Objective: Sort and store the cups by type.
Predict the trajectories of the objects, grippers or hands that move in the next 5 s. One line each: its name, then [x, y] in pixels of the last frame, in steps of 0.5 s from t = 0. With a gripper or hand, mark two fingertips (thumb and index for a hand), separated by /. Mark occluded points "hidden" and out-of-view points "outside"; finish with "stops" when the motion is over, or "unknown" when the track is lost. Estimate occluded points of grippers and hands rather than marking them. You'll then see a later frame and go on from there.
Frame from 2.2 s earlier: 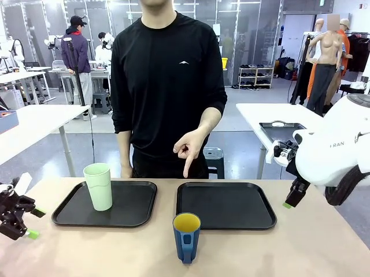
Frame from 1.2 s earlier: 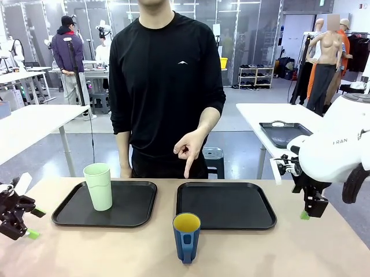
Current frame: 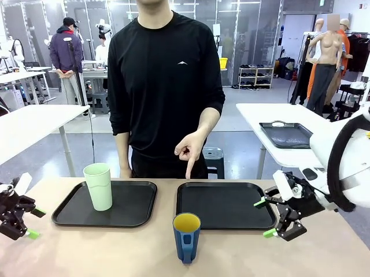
robot's right gripper: [257, 209]/[265, 235] [244, 206]/[253, 231] [242, 201]/[252, 226] [236, 205]/[247, 230] [220, 211]/[231, 235] [207, 215]/[219, 238] [198, 219]/[209, 242] [192, 223]/[204, 246] [188, 224]/[200, 247] [185, 225]/[197, 248] [180, 226]/[192, 249]

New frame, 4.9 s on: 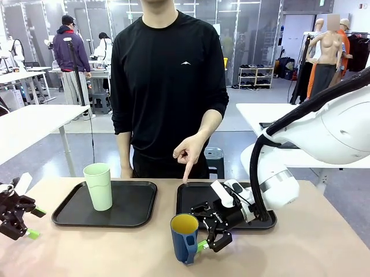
blue mug with yellow interior: [184, 238] [184, 238] [184, 238] [184, 238] [185, 238] [187, 232] [191, 223] [192, 221] [198, 217] [219, 193] [226, 183]
hand on the left: [131, 184]/[128, 192] [132, 184]/[128, 192] [132, 184]/[129, 192] [132, 184]/[129, 192] [133, 184]/[129, 192] [133, 185]/[130, 193] [138, 185]/[134, 194] [137, 185]/[134, 193] [132, 183]/[128, 192] [126, 181]/[123, 190] [123, 181]/[120, 190]
hand on the right: [174, 157]/[184, 183] [174, 156]/[184, 182] [175, 156]/[186, 182] [175, 156]/[186, 182] [180, 160]/[190, 183] [206, 172]/[211, 183] [212, 177]/[216, 185] [211, 178]/[214, 186] [206, 179]/[209, 188] [199, 181]/[202, 190] [195, 181]/[198, 190]
robot's right gripper: [181, 226]/[193, 249] [177, 226]/[189, 249] [173, 227]/[185, 250] [170, 233]/[180, 250] [171, 236]/[178, 250] [171, 228]/[182, 246] [175, 216]/[187, 235] [175, 215]/[187, 234] [179, 213]/[190, 232] [209, 185]/[215, 199] [216, 167]/[219, 178]

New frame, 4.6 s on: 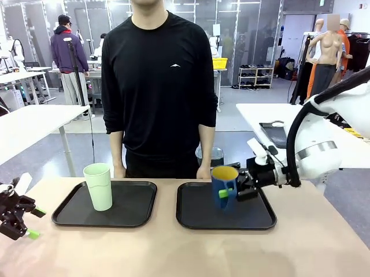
blue mug with yellow interior: [224, 187] [226, 183] [227, 178] [225, 181] [223, 187] stops
hand on the left: [125, 181]/[121, 190] [122, 181]/[119, 190] [120, 181]/[117, 190] stops
robot's right gripper: [212, 179]/[218, 192] [216, 166]/[219, 177] [217, 169]/[220, 180] [214, 177]/[216, 187] [213, 180]/[215, 190] [214, 183]/[215, 193] [215, 182]/[216, 195] [217, 184]/[218, 196] [224, 185]/[225, 198] [242, 187]/[243, 199] [255, 186]/[255, 197]

